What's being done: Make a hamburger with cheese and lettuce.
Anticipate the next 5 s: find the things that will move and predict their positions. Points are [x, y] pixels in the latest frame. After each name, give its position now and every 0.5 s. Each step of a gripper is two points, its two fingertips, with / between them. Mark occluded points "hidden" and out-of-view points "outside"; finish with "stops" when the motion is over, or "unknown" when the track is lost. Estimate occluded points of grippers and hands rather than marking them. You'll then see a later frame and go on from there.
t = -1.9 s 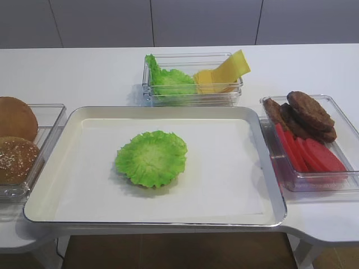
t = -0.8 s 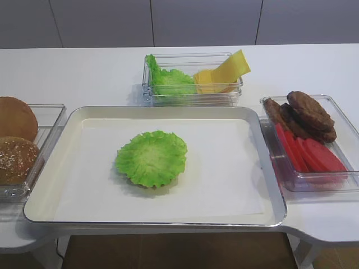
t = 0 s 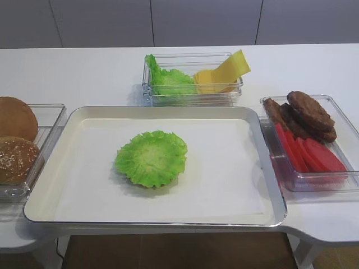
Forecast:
robot's right gripper: outside outside outside outside outside [325, 123]/[356, 130] [241, 111]/[269, 116] [255, 104]/[292, 102] [254, 125]/[295, 121] [253, 135]/[294, 133] [251, 136]/[291, 134]

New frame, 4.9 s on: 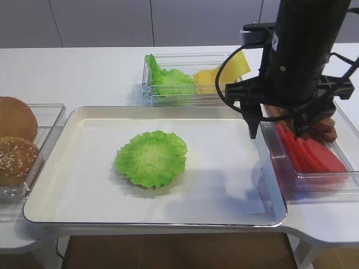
red tomato slice: [287, 150] [287, 150] [287, 150] [287, 150] [286, 150] [282, 146] [273, 132] [259, 118] [221, 118] [197, 120] [185, 123]
robot's right gripper: [252, 136]/[292, 134] [248, 144]/[286, 142] [249, 145]/[285, 142] [262, 145]/[284, 142] [273, 142]/[281, 141] [269, 129]/[274, 129] [267, 117]/[271, 117] [260, 104]/[265, 103] [216, 98]/[220, 98] [184, 107]/[188, 106] [168, 110]/[172, 109]

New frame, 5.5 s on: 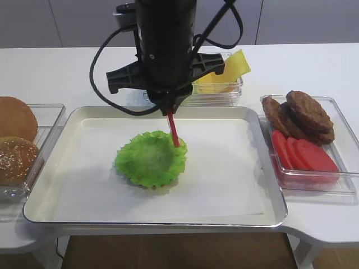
red tomato slice: [173, 126] [173, 130] [172, 134] [170, 141] [169, 142] [167, 142] [164, 142] [159, 145] [149, 155] stops
robot's right gripper: [165, 111]/[169, 110] [164, 112]/[168, 111] [164, 120]/[168, 119] [159, 127]/[163, 126] [158, 128]/[162, 127] [156, 130]/[161, 129] [151, 133]/[161, 130] [143, 136]/[166, 130] [137, 138]/[167, 132] [126, 144]/[157, 137] [135, 109]/[167, 101]

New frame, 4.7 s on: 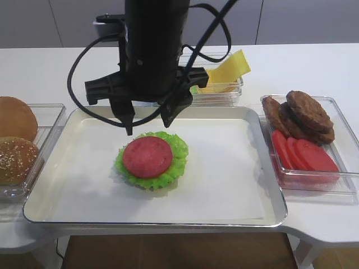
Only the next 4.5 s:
robot's right gripper: [128, 131]/[160, 125] [154, 102]/[186, 92] [260, 78]/[295, 71] outside outside outside outside outside outside outside

